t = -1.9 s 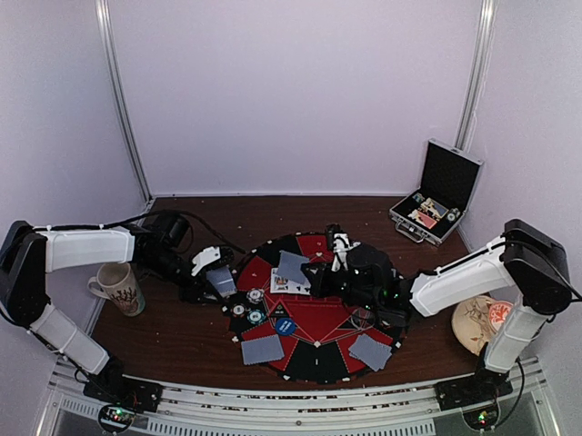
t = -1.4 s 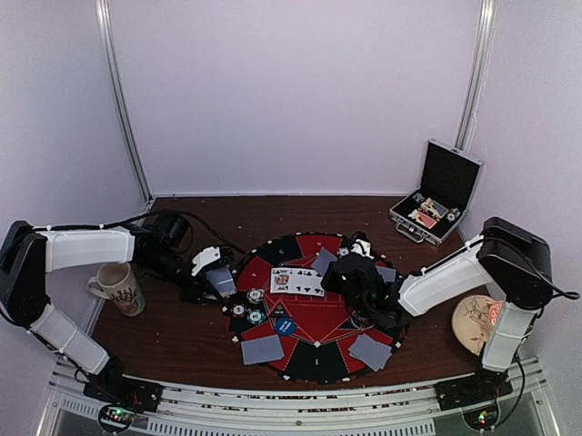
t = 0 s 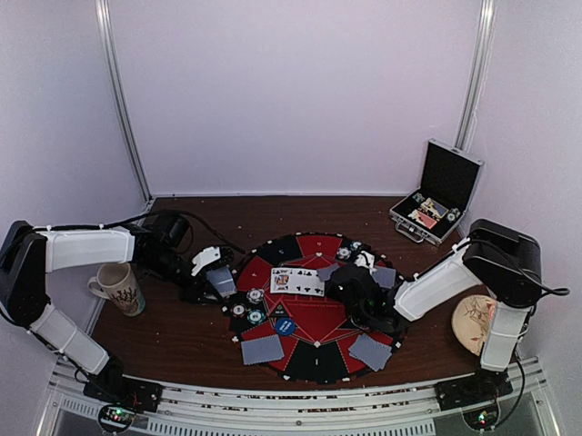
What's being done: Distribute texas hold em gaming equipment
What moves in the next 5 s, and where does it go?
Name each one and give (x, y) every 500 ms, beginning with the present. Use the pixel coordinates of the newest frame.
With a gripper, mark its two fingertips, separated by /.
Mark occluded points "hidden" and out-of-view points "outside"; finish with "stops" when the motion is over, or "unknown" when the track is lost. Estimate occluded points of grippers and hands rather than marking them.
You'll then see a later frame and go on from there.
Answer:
right gripper: (329, 279)/(329, 282) (327, 282)/(327, 287) (327, 290)/(325, 303) (302, 273)/(304, 290) (239, 270)/(246, 288) (225, 276)/(233, 292) (217, 279)/(226, 295) (221, 277)/(229, 292) (223, 276)/(229, 290) (218, 278)/(225, 289) (217, 279)/(222, 285)

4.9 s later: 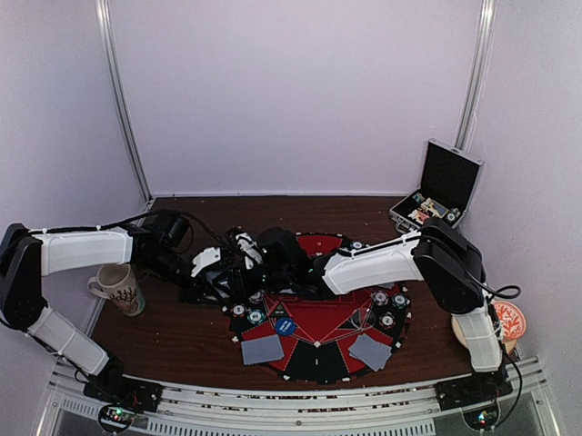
blue-backed playing card: (220, 279) (221, 278) (226, 276) (240, 276) (285, 271) (321, 269) (350, 269) (349, 275) (343, 278) (338, 280) (335, 283)
right gripper: (216, 280)/(221, 286) (223, 277)/(226, 281) (232, 272)/(234, 276) (248, 272)/(249, 277) (293, 271)/(294, 275) (327, 272)/(327, 276) (353, 274)/(353, 277) (350, 277)/(350, 281) (344, 279)/(344, 283) (340, 282)/(340, 286) (334, 287)/(333, 294)

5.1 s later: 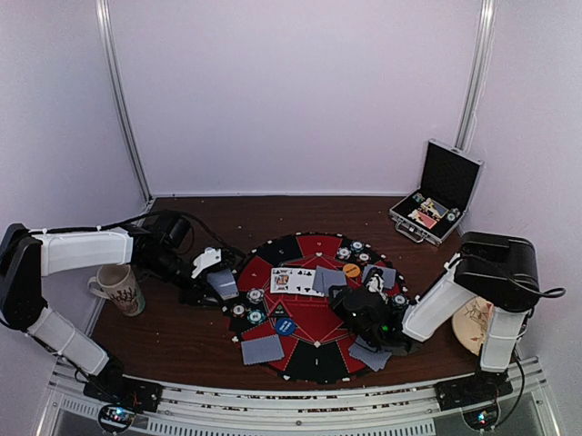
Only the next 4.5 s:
deck of blue-backed cards: (222, 283) (222, 283) (220, 282) (221, 272) (245, 245) (271, 229) (275, 232) (275, 236) stops
left gripper: (222, 301)/(234, 278) (222, 301)/(234, 278) (221, 299)/(232, 276) (222, 289)/(234, 267) (244, 261)/(256, 240) (270, 244)/(282, 225) (275, 245)/(287, 228) (276, 248)/(287, 231) (255, 221)/(266, 216) (175, 236)/(186, 228)
right gripper: (333, 288)/(332, 296) (326, 283)/(326, 298) (323, 251)/(325, 274) (342, 258)/(345, 283) (352, 266)/(355, 290) (353, 268)/(356, 292) (353, 271)/(356, 296) (354, 272)/(356, 298) (375, 248)/(376, 276) (406, 233)/(408, 264)

